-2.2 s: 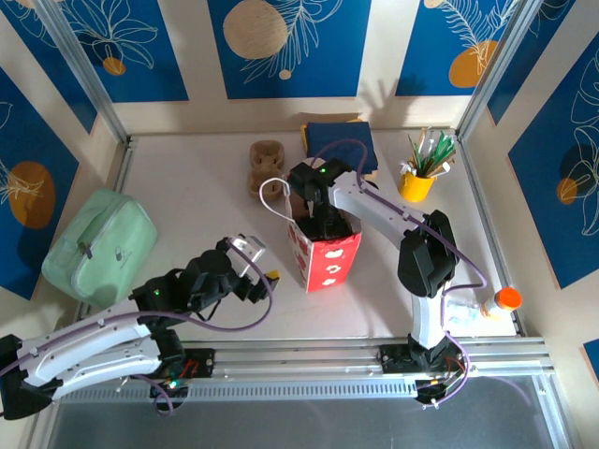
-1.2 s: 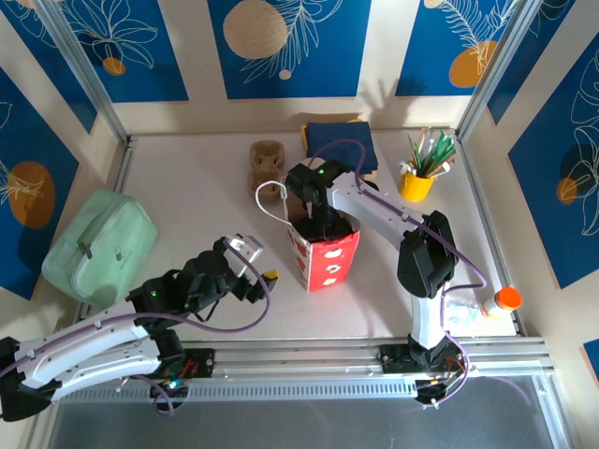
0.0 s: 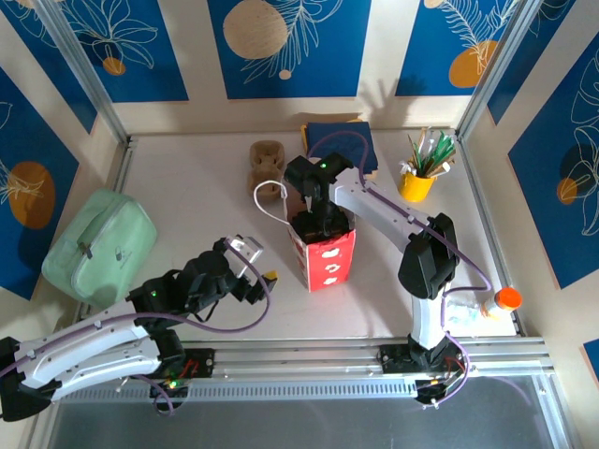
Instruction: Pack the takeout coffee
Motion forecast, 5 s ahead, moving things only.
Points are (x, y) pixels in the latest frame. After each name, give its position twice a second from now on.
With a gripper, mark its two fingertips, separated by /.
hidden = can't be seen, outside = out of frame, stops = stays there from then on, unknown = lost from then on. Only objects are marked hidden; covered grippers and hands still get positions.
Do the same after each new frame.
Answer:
robot's left gripper: (244, 246)/(273, 271) (244, 246)/(273, 272) (244, 246)/(272, 272) (243, 246)/(272, 271) (244, 247)/(273, 272) (244, 247)/(273, 272) (244, 247)/(273, 272) (244, 247)/(273, 272) (244, 247)/(273, 272) (247, 242)/(276, 266) (265, 243)/(289, 266)
robot's right gripper: (307, 245)/(337, 238) (310, 245)/(337, 239) (311, 244)/(337, 237) (310, 246)/(337, 237) (315, 249)/(342, 239) (312, 248)/(339, 239) (313, 244)/(340, 236) (310, 241)/(338, 234) (309, 238)/(338, 232) (309, 237)/(337, 230) (314, 236)/(337, 230)

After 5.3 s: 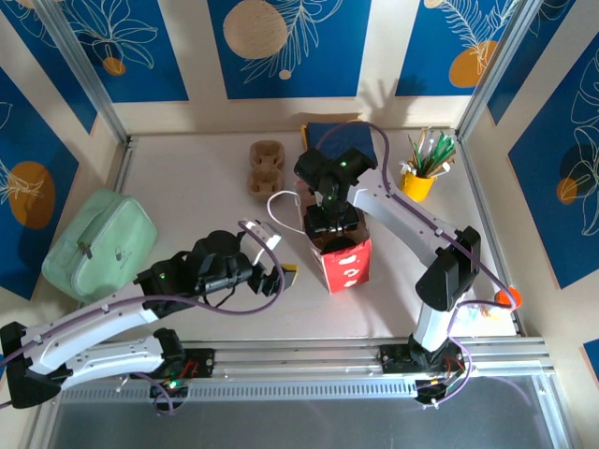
red and white paper bag: (333, 234) (334, 233) (337, 232) (341, 230) (343, 229) (343, 229) (343, 229) (342, 229) (340, 228) (321, 231) (304, 233)
coffee cup with black lid: (340, 249) (342, 248) (344, 248) (346, 247) (347, 247) (347, 247) (347, 247) (343, 247) (339, 247) (315, 249) (303, 251)
brown pulp cup carrier: (335, 240) (336, 239) (337, 239) (338, 238) (339, 238) (339, 238) hidden hidden (334, 239) (314, 240) (304, 242)
robot's left gripper: (272, 243)/(295, 267) (273, 241)/(296, 265) (274, 240)/(298, 264) (277, 236)/(302, 258) (283, 231)/(305, 247) (298, 241)/(328, 243) (311, 231)/(341, 230) (313, 215)/(325, 214) (308, 207)/(311, 206) (292, 198)/(293, 198) (272, 203)/(273, 203)
robot's right gripper: (319, 236)/(340, 231) (319, 232)/(341, 227) (318, 222)/(343, 217) (324, 214)/(349, 210) (341, 200)/(368, 199) (371, 198)/(398, 202) (382, 198)/(409, 205) (386, 198)/(412, 206) (387, 197)/(412, 206) (386, 194)/(411, 203) (384, 191)/(409, 201)

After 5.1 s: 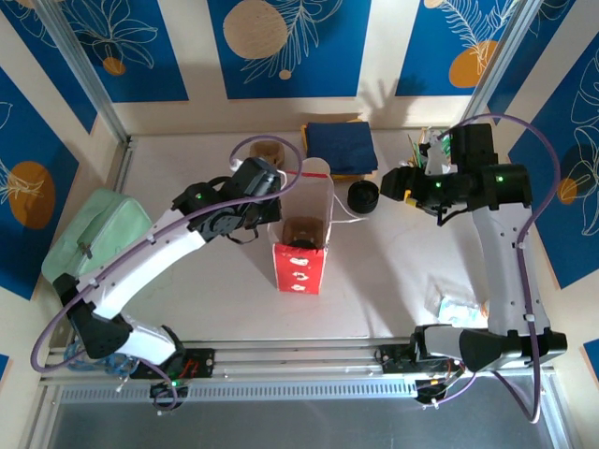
brown wrapped straw: (418, 161) (418, 161) hidden hidden hidden hidden hidden (420, 163) (404, 162) (376, 161) (348, 160)
robot's left gripper: (269, 205)/(270, 205) (253, 210)/(265, 208) (227, 211)/(254, 211) (210, 209)/(239, 214) (215, 214)/(244, 219) (221, 214)/(250, 219) stops
robot's right gripper: (384, 191)/(409, 200) (395, 181)/(422, 189) (400, 162)/(428, 168) (402, 159)/(425, 163) (405, 162)/(421, 165) (409, 165)/(420, 167) (414, 165)/(421, 167) (424, 162)/(424, 162) (432, 152)/(433, 152) (433, 140)/(434, 140) (386, 160)/(387, 160)

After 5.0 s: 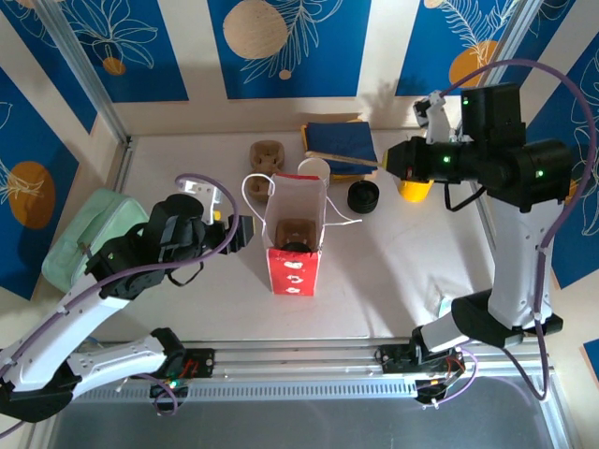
brown wrapped straw: (348, 160) (328, 176) (308, 192) (294, 210) (302, 233) (303, 238) stops
robot's left gripper: (220, 214)/(248, 218) (219, 213)/(248, 217) (219, 214)/(247, 217) (219, 215)/(247, 217) (219, 214)/(248, 217) (197, 217)/(230, 218) (187, 215)/(225, 219) (195, 217)/(235, 225) stops
robot's right gripper: (385, 161)/(386, 161) (346, 198)/(346, 198) (321, 194)/(322, 194) (294, 192)/(306, 189) (315, 168)/(335, 164) (348, 132)/(371, 132) (341, 143)/(364, 143) (339, 149)/(362, 150) (327, 151)/(350, 148) (334, 150)/(353, 150) (338, 150)/(350, 150)

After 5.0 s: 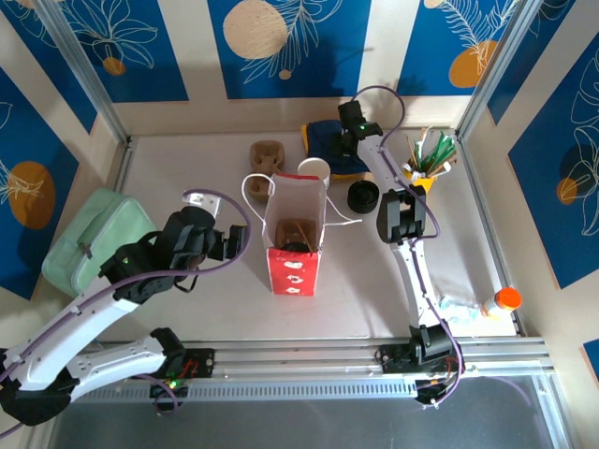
navy blue napkin: (340, 147) (340, 144) (344, 137) (354, 120) (354, 111) (322, 136) (293, 173) (286, 195) (288, 209) (291, 221) (293, 227)
robot's left gripper: (199, 217)/(238, 226) (201, 218)/(240, 226) (202, 219)/(241, 226) (204, 219)/(243, 227) (210, 217)/(248, 225) (216, 217)/(253, 223) stops
robot's right gripper: (338, 150)/(350, 150) (341, 149)/(349, 150) (344, 146)/(348, 146) (355, 125)/(358, 125) (358, 113)/(361, 114) (331, 136)/(332, 136) (299, 180)/(300, 180) (295, 200)/(296, 201) (297, 211)/(298, 211) (297, 224)/(299, 224) (292, 223)/(303, 223)

